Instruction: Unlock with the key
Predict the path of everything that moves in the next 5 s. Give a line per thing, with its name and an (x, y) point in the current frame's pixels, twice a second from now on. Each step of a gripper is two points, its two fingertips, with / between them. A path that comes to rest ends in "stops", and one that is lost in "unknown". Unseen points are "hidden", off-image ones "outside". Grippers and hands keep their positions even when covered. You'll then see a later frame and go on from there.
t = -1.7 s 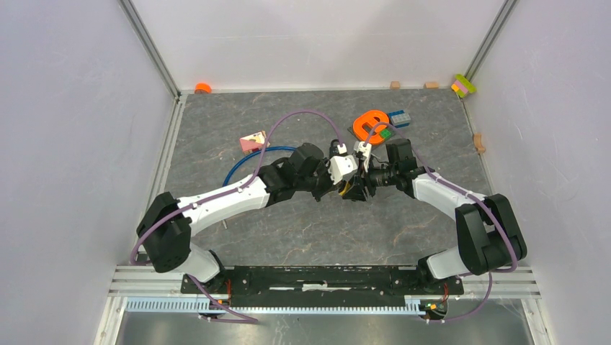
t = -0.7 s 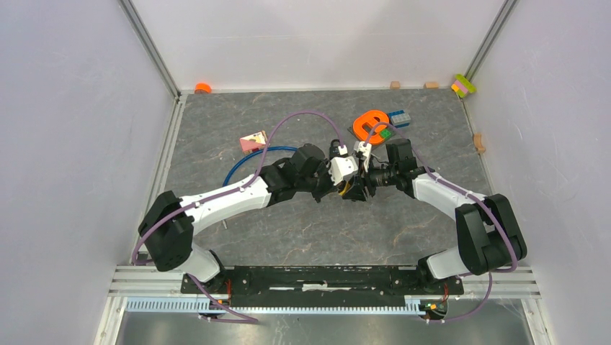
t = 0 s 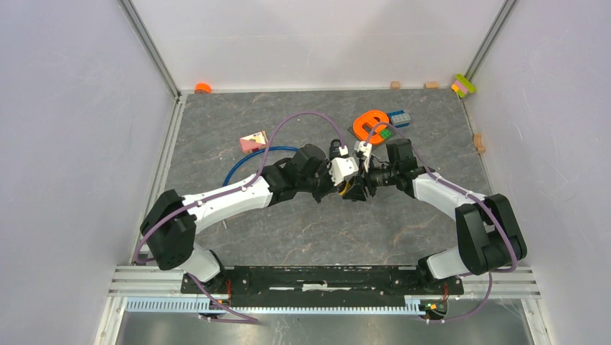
yellow padlock: (347, 190) (347, 190) (347, 190) (347, 190) hidden hidden hidden (350, 194) (353, 193) (359, 193) (365, 194)
black-headed key: hidden hidden hidden hidden hidden hidden hidden (343, 192) (346, 192) (352, 192) (359, 192)
robot's left gripper: (337, 190)/(337, 190) (338, 189)/(338, 189) (338, 187)/(338, 187) (338, 188)/(338, 188) (336, 185)/(336, 185) (331, 182)/(331, 182) (331, 181)/(331, 181) (331, 184)/(331, 184) (335, 198)/(335, 198) (325, 218)/(325, 218) (331, 212)/(332, 215)
robot's right gripper: (343, 195)/(346, 186) (343, 195)/(346, 186) (343, 194)/(346, 186) (343, 193)/(346, 185) (343, 190)/(347, 182) (342, 190)/(346, 182) (343, 191)/(346, 182) (347, 205)/(347, 194) (345, 196)/(347, 186) (356, 191)/(360, 181) (366, 194)/(371, 184)

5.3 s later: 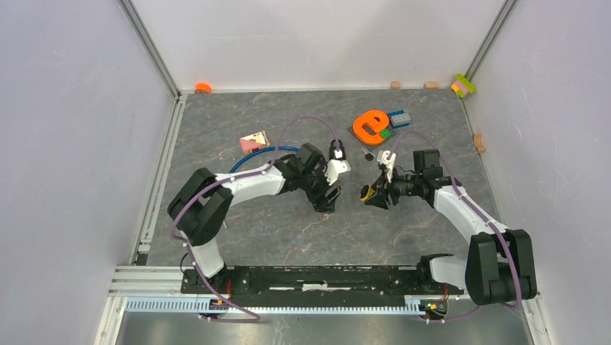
yellow padlock: (369, 194) (360, 203) (359, 203) (358, 203) (358, 203) (358, 203) (358, 203) (358, 203) (358, 203) (358, 202) hidden
black-headed key: (363, 193) (352, 201) (351, 201) hidden hidden hidden hidden hidden hidden hidden hidden
robot's left gripper: (327, 194)/(334, 210) (344, 186)/(348, 206) (346, 185)/(350, 201) (349, 190)/(353, 205) (350, 193)/(352, 205) (349, 193)/(352, 205) (350, 193)/(352, 203) (350, 193)/(352, 203) (351, 195)/(353, 202) (353, 198)/(353, 199) (352, 193)/(352, 193)
robot's right gripper: (365, 201)/(368, 190) (356, 211)/(356, 200) (354, 210)/(355, 200) (354, 209)/(354, 199) (354, 209)/(355, 198) (354, 209)/(355, 198) (354, 209)/(355, 198) (354, 209)/(355, 198) (354, 208)/(355, 198) (355, 207)/(357, 197) (355, 203)/(357, 193)

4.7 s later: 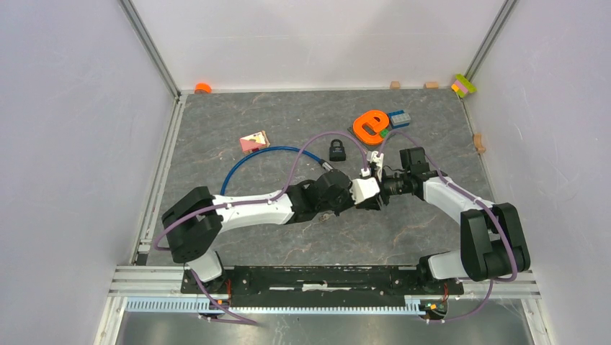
robot's left gripper: (353, 196)/(353, 196) (351, 192)/(351, 192) (340, 178)/(340, 178) (337, 175)/(341, 183) (346, 193)/(350, 204) (348, 197)/(351, 204) stops

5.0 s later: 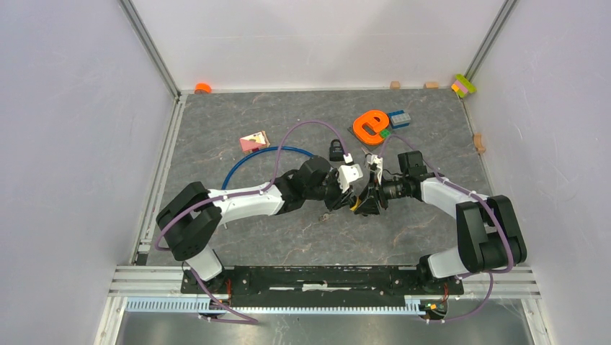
robot's left gripper: (351, 196)/(354, 202) (351, 198)/(353, 203) (351, 198)/(353, 204) (351, 198)/(353, 205) (352, 199)/(354, 205) (353, 199)/(355, 202) (354, 199)/(355, 201) (353, 195)/(354, 196) (351, 191)/(352, 192) (350, 188)/(351, 189) (347, 182)/(349, 185)
robot's right gripper: (354, 210)/(355, 202) (354, 211)/(355, 203) (354, 212)/(356, 203) (355, 211)/(356, 203) (355, 212)/(357, 204) (355, 209)/(357, 202) (354, 209)/(357, 201) (353, 205)/(355, 197) (352, 202)/(355, 194) (351, 200)/(354, 193) (350, 197)/(353, 189)

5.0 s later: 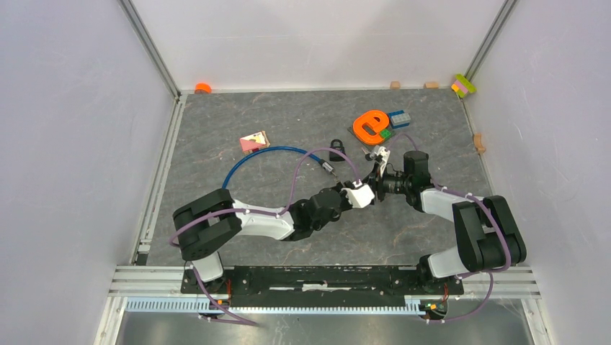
yellow padlock: hidden hidden hidden hidden (348, 212) (353, 209) (354, 202) (355, 203) (356, 207) (359, 206) (361, 204)
black-headed key: hidden hidden hidden hidden (340, 208) (343, 205) (345, 199) (346, 196) (346, 196) stops
robot's left gripper: (347, 181)/(349, 184) (343, 173)/(348, 180) (337, 165)/(344, 174) (300, 143)/(310, 150) (304, 149)/(318, 164) (327, 178)/(333, 196) (334, 188)/(338, 205) (334, 180)/(342, 196) (323, 168)/(338, 186) (301, 178)/(313, 198) (319, 204)/(325, 221)
robot's right gripper: (350, 196)/(353, 188) (349, 193)/(353, 185) (347, 189)/(351, 180) (342, 224)/(339, 216) (345, 210)/(343, 200) (353, 216)/(352, 206) (351, 208)/(352, 197) (352, 210)/(353, 199) (353, 214)/(355, 202) (358, 211)/(361, 200) (360, 202)/(366, 182)

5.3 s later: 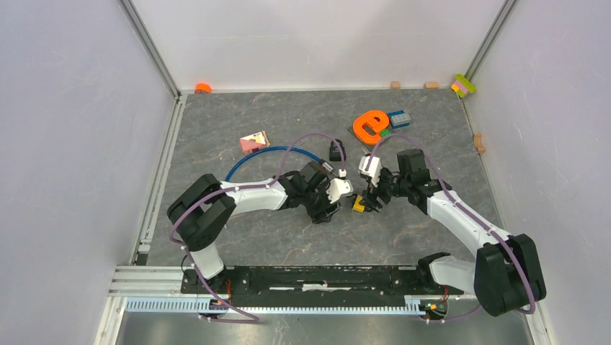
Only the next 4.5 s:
small silver keys: hidden hidden hidden hidden (329, 205) (329, 205) (330, 204) (330, 197) (332, 187) (333, 184)
robot's left gripper: (325, 206)/(330, 219) (327, 210)/(329, 216) (327, 214)/(327, 214) (324, 208)/(324, 208) (328, 203)/(328, 203) (329, 203)/(329, 203) (329, 204)/(329, 204) (324, 183)/(328, 200) (329, 176)/(331, 188) (329, 175)/(331, 183)
robot's right gripper: (360, 202)/(366, 182) (359, 203)/(365, 184) (359, 204)/(365, 184) (351, 204)/(354, 187) (335, 204)/(335, 194) (331, 206)/(331, 200) (330, 203)/(330, 203) (330, 195)/(330, 195) (331, 182)/(331, 182) (331, 182)/(331, 182)

